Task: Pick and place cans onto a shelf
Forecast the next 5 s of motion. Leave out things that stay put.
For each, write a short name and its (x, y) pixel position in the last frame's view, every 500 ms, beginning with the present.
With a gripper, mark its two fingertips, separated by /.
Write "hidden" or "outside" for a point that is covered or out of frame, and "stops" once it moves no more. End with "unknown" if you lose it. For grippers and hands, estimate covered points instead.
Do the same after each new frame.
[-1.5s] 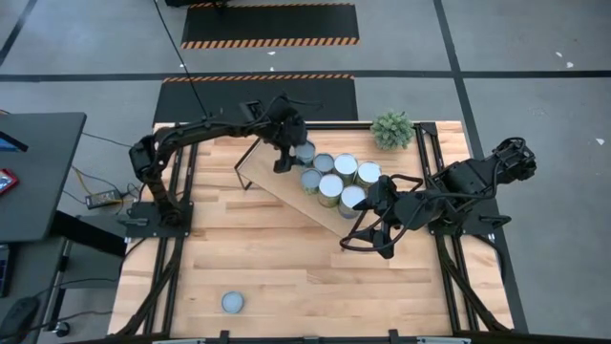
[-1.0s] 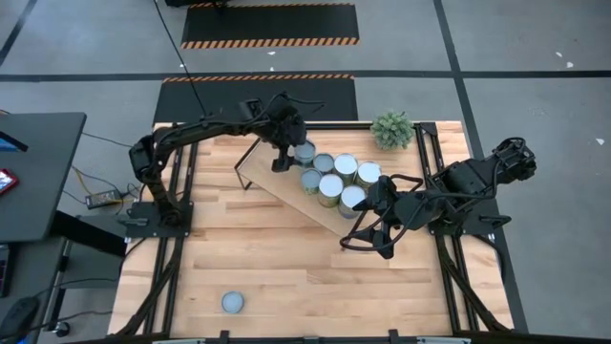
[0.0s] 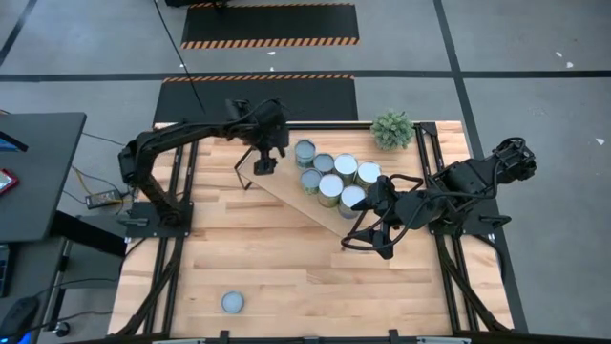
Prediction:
small can with blue-grey lid: (232, 302) (232, 302) (232, 302) (232, 302) (232, 302) (232, 302) (232, 302) (242, 277) (266, 221) (279, 190) (286, 177)
robot's left gripper: (276, 141)/(277, 163) (247, 194)/(247, 218) (217, 255)/(219, 281) (211, 287)/(213, 313) (216, 293)/(219, 317) (227, 289)/(230, 313) (235, 291)/(237, 314) (240, 270)/(243, 289) (264, 216)/(268, 234) (273, 170)/(280, 185) (285, 170)/(292, 184)
robot's right gripper: (348, 235)/(351, 209) (348, 234)/(352, 208) (346, 232)/(351, 205) (343, 228)/(349, 202) (343, 230)/(349, 204) (342, 230)/(349, 205) (342, 230)/(348, 205) (342, 229)/(348, 204) (344, 225)/(350, 201) (366, 207)/(373, 186) (379, 197)/(384, 182)

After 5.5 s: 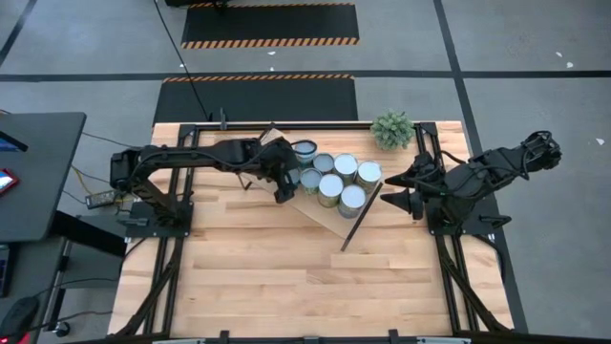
robot's left gripper: (289, 168)/(296, 188) (282, 166)/(291, 188) (274, 162)/(282, 184) (260, 162)/(267, 179) (244, 166)/(246, 178) (237, 179)/(228, 194) (243, 187)/(239, 201) (244, 191)/(243, 206) stops
robot's right gripper: (379, 197)/(385, 181) (384, 195)/(388, 181) (385, 195)/(386, 185) (396, 186)/(393, 179) (407, 184)/(395, 177) (426, 200)/(405, 187) (421, 203)/(401, 189) (415, 214)/(397, 198) stops

